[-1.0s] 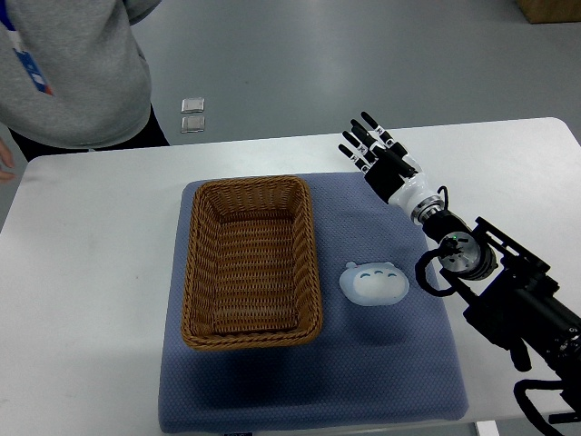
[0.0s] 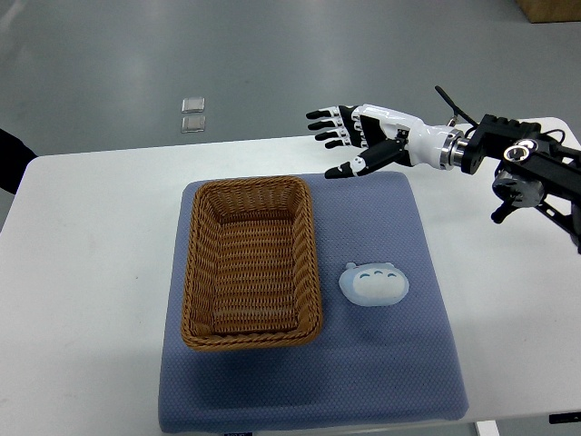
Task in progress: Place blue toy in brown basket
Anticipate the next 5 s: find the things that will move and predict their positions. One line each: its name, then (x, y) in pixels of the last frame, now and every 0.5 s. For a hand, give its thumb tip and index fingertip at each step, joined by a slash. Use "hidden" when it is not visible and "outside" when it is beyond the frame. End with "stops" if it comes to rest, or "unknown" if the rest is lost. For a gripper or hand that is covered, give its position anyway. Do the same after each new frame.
light blue plush toy: (374, 284) (374, 284) (374, 284) (374, 284) (374, 284) (374, 285) (364, 269) (325, 203) (276, 235) (236, 259) (237, 252)
black and white robot hand (right): (327, 174)/(307, 115) (415, 263)/(358, 211) (399, 299)/(347, 246) (397, 297)/(350, 245) (398, 304)/(352, 254) (393, 309)/(349, 265) (374, 279)/(348, 252) (334, 209)/(313, 181) (283, 241)/(262, 214) (245, 266)/(219, 233) (257, 263)/(212, 205)

